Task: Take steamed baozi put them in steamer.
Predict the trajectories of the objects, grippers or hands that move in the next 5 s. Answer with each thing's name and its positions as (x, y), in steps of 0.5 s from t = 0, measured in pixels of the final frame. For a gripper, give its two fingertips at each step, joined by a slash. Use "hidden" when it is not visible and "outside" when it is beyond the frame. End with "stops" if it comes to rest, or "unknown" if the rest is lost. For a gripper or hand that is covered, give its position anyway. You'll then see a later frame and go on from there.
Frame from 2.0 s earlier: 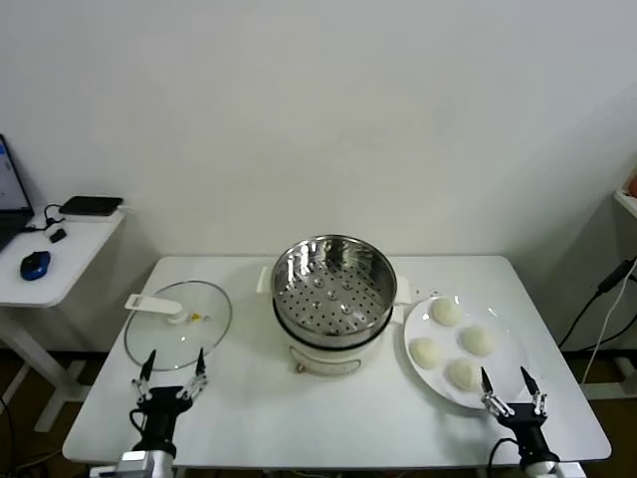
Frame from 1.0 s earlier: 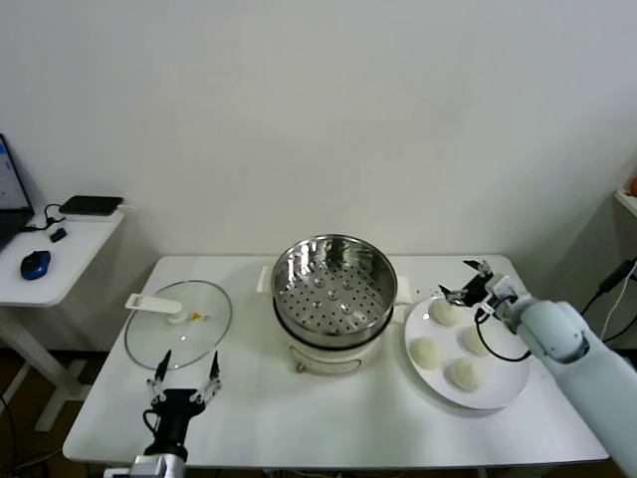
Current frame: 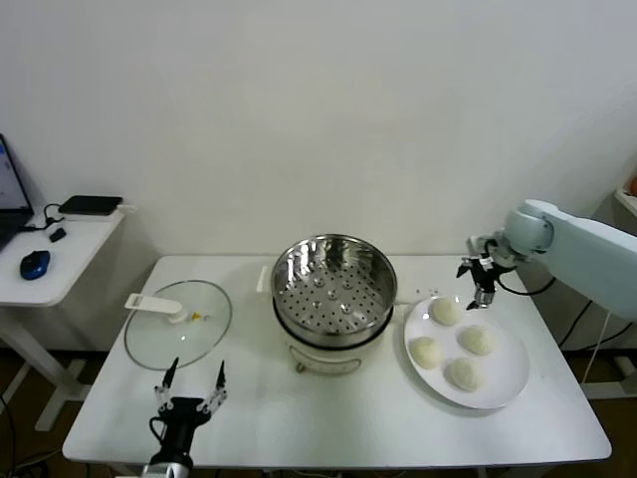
white baozi: (446, 312) (446, 312) (445, 312) (444, 307) (441, 297) (411, 249) (359, 244) (335, 260) (334, 264) stops
robot's right gripper: (461, 277)/(469, 308) (452, 288)/(461, 318) (446, 293)/(454, 323) (447, 297)/(453, 321) (440, 282)/(447, 304) (401, 225)/(417, 247) (340, 232)/(362, 248) (322, 252)/(345, 264) (322, 251)/(349, 265) (323, 244)/(354, 263) (380, 242)/(411, 269)

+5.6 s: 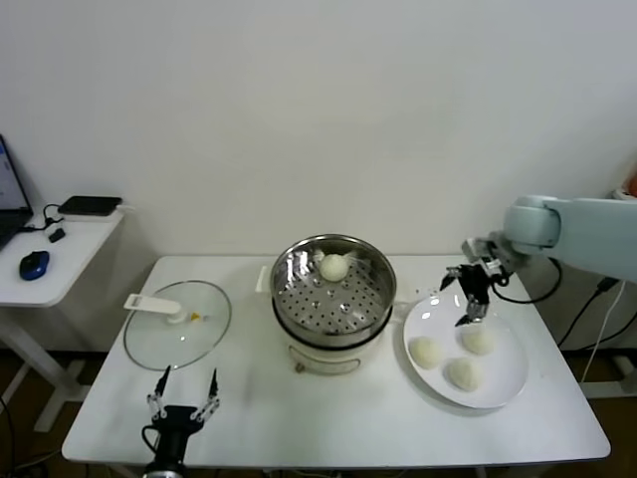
white baozi: (425, 353) (425, 353) (425, 352) (424, 351) (430, 345) (436, 312) (429, 273) (380, 277) (330, 281) (321, 284) (311, 287)
robot's right gripper: (447, 294)/(459, 330) (440, 325)/(444, 360) (429, 328)/(431, 362) (425, 332)/(427, 362) (429, 335)/(430, 356) (440, 303)/(446, 325) (422, 245)/(429, 267) (355, 246)/(361, 267) (325, 269)/(330, 290) (312, 276)/(316, 297) (308, 268)/(314, 297)

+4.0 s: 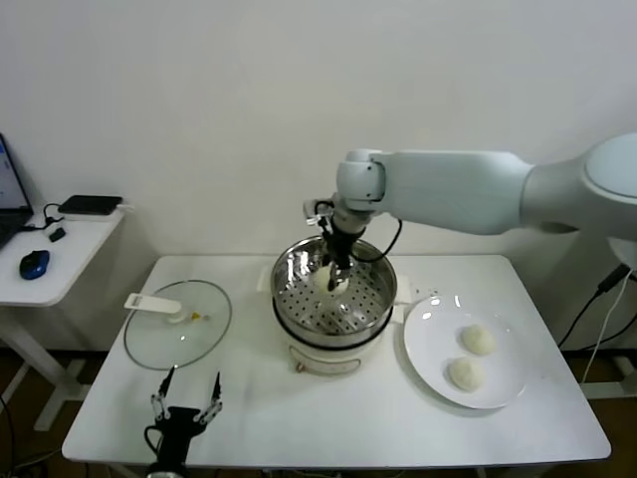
white baozi: (330, 281) (321, 284) (311, 287) stops
white baozi: (465, 373) (465, 373) (465, 373) (465, 373) (465, 373) (465, 373) (464, 373) (463, 373) (461, 361) (450, 304) (390, 281)
robot's right gripper: (325, 269)/(330, 290) (312, 276)/(316, 297) (308, 268)/(314, 297) (352, 251)/(362, 282) (443, 281)/(459, 314) (472, 325)/(487, 361) (465, 346)/(476, 382) (464, 354)/(475, 390) (464, 356)/(472, 378) (448, 290)/(460, 313) (377, 262)/(399, 283)

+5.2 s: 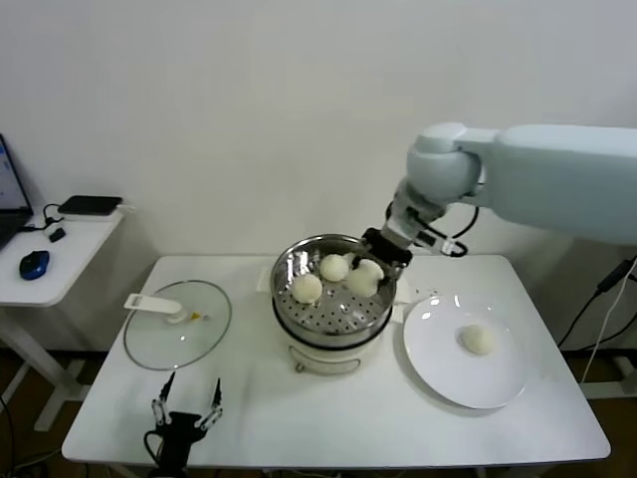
white baozi: (364, 280) (335, 309) (324, 316) (318, 317) stops
white baozi: (478, 340) (478, 340) (478, 340) (478, 340) (478, 340) (478, 340) (478, 340) (478, 340) (478, 338) (478, 329) (440, 297)
robot's right gripper: (355, 269)/(379, 287) (327, 300)/(350, 312) (315, 306)/(341, 319) (322, 295)/(358, 313) (410, 265)/(442, 293) (475, 289)/(497, 322) (482, 311)/(496, 345) (483, 319)/(495, 353) (480, 323)/(490, 353) (482, 317)/(490, 341) (459, 262)/(466, 287)

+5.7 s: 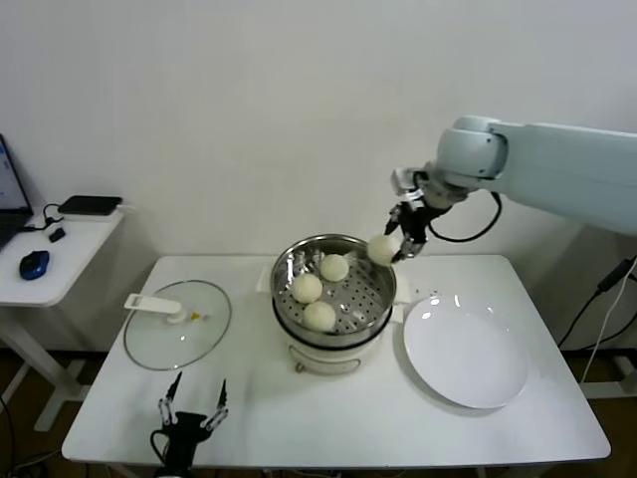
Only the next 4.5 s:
white baozi: (383, 250) (369, 274) (364, 292) stops
robot's right gripper: (391, 234)/(398, 260) (376, 258)/(382, 283) (369, 277)/(375, 302) (368, 272)/(374, 306) (383, 242)/(385, 277) (405, 223)/(390, 256) (414, 210)/(383, 234) (471, 303)/(434, 310) (497, 366)/(458, 365) (501, 375)/(461, 372)

